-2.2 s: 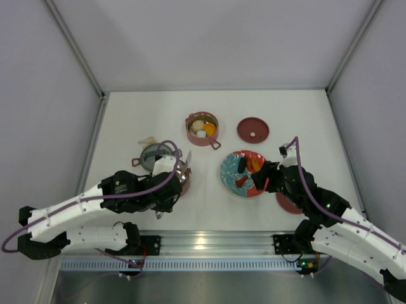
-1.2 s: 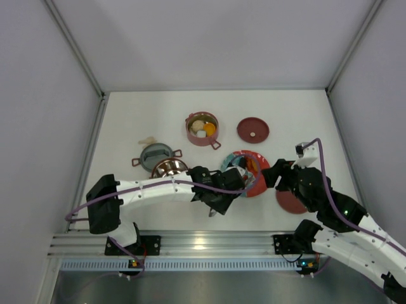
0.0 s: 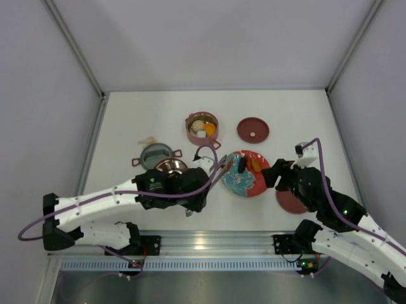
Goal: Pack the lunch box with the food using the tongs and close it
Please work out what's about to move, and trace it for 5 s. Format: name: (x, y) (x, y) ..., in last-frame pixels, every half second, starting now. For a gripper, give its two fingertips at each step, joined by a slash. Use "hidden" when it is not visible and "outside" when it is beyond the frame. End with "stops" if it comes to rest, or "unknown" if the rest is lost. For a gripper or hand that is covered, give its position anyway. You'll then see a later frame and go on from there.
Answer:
metal tongs: (207, 187) (168, 186) (162, 189) (162, 189) (183, 186) (205, 183) (224, 180) (226, 180) (228, 180) (226, 180) (220, 177)
red sausage piece: (228, 165) (177, 183) (178, 183) (178, 183) hidden hidden hidden hidden hidden hidden hidden
black food piece: (242, 165) (242, 165) (242, 165) (242, 165) (242, 165) (242, 165) (242, 165) (242, 165) (242, 165) (242, 161) (237, 156)
robot's left gripper: (198, 201)/(204, 204) (162, 203)/(169, 205) (157, 207)/(164, 208) (156, 208)/(163, 209) (157, 207)/(166, 208) (184, 196)/(194, 200) (212, 192)/(220, 197) (218, 192)/(226, 197) (217, 192)/(225, 197) (216, 195)/(221, 199) (212, 190)/(218, 193)

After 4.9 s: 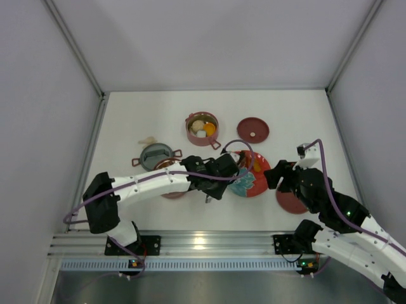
metal tongs: (225, 178) (189, 174) (162, 187) (161, 192) (162, 192) (195, 179) (231, 174) (235, 174) (234, 175) (233, 176) (227, 172)
black food piece: (242, 158) (206, 143) (176, 156) (179, 167) (182, 174) hidden hidden hidden hidden hidden hidden
reddish-brown meat slice: (249, 163) (249, 163) (249, 163) (249, 163) (249, 163) (249, 163) (249, 163) (249, 163) (249, 163) (249, 162) (242, 154)
robot's left gripper: (214, 191)/(219, 195) (180, 191)/(186, 193) (154, 205)/(161, 207) (151, 212)/(160, 214) (154, 208)/(163, 210) (188, 192)/(198, 196) (221, 186)/(229, 191) (224, 187)/(231, 191) (224, 188)/(230, 192) (224, 189)/(228, 192) (220, 185)/(225, 187)

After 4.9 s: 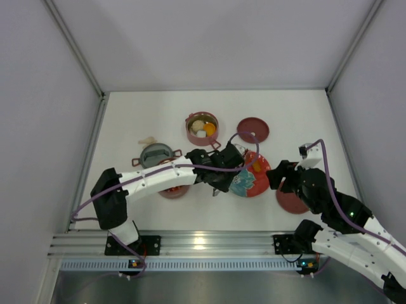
metal tongs: (230, 172) (201, 172) (164, 184) (159, 189) (166, 187) (206, 172) (240, 171) (242, 177) (242, 179) stops
reddish-brown meat slice: (246, 155) (218, 149) (179, 157) (169, 168) (169, 177) hidden hidden hidden hidden hidden hidden
robot's left gripper: (221, 186)/(226, 188) (193, 187)/(198, 190) (157, 201)/(163, 202) (152, 207)/(159, 208) (153, 205)/(161, 206) (202, 185)/(210, 188) (232, 186)/(240, 189) (235, 190)/(242, 193) (229, 194)/(237, 197) (230, 194)/(239, 198) (233, 195)/(238, 197)

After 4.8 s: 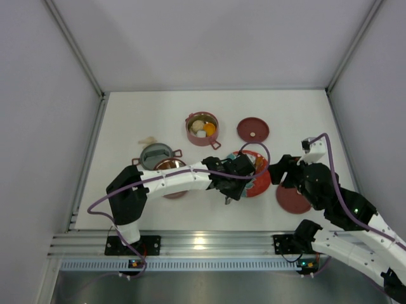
metal tongs: (242, 181) (241, 181) (227, 178) (185, 182) (166, 189) (159, 192) (159, 192) (159, 182) (161, 141) (160, 110) (156, 107)
orange food piece: (258, 163) (257, 162) (243, 156) (203, 153) (183, 159) (173, 161) (175, 167) (176, 172) stops
robot's left gripper: (233, 195)/(238, 197) (232, 195)/(237, 197) (220, 192)/(225, 195) (177, 200)/(183, 202) (155, 208)/(161, 209) (153, 211)/(160, 211) (153, 211)/(161, 212) (155, 206)/(162, 206) (162, 164)/(171, 163) (160, 127)/(167, 124) (161, 123)/(166, 119)
robot's right gripper: (269, 166)/(283, 165) (269, 166)/(284, 165) (268, 167)/(283, 167) (263, 169)/(278, 168) (259, 169)/(273, 168) (258, 169)/(272, 168) (257, 169)/(271, 167) (257, 169)/(271, 168) (256, 169)/(270, 168) (252, 170)/(266, 169) (236, 166)/(250, 162)

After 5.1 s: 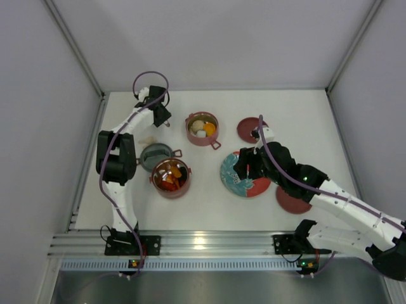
metal tongs: (156, 108) (158, 110) (159, 112) stops
dark red round lid: (253, 130) (253, 130) (253, 130) (253, 130) (253, 130) (253, 130) (253, 130) (253, 130) (253, 129) (244, 115) (220, 99)
robot's left gripper: (161, 122)/(166, 118) (161, 129)/(168, 122) (164, 128)/(172, 120) (164, 128)/(174, 119) (179, 98)/(190, 91) (185, 111)/(198, 109) (187, 120)/(199, 118) (188, 120)/(200, 119) (189, 122)/(201, 120) (188, 125)/(201, 122) (183, 119)/(197, 116)
robot's right gripper: (234, 167)/(248, 163) (231, 165)/(245, 162) (232, 165)/(245, 162) (230, 158)/(244, 156) (260, 116)/(272, 121) (266, 127)/(274, 131) (267, 132)/(273, 135) (267, 133)/(272, 135) (268, 135)/(268, 135) (264, 122)/(265, 122) (230, 100)/(231, 100)

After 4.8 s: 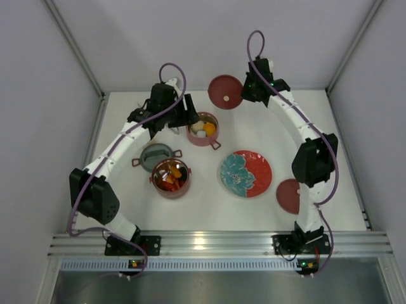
dark red round lid: (226, 92) (207, 114) (200, 122) (202, 124) stops
robot's left gripper: (185, 121)/(199, 119) (178, 121)/(192, 119) (172, 125)/(186, 124) (173, 128)/(187, 127) (173, 128)/(187, 127) (174, 127)/(188, 126) (174, 127)/(188, 126) (175, 129)/(188, 128) stops
robot's right gripper: (242, 97)/(243, 97) (222, 117)/(222, 117) (214, 124)/(215, 124) (216, 128)/(217, 128) (218, 126)/(219, 126) (220, 124)/(220, 124) (220, 124)/(221, 124) (221, 127)/(221, 127) (220, 128)/(221, 128) (218, 129)/(221, 129) (216, 128)/(219, 128)

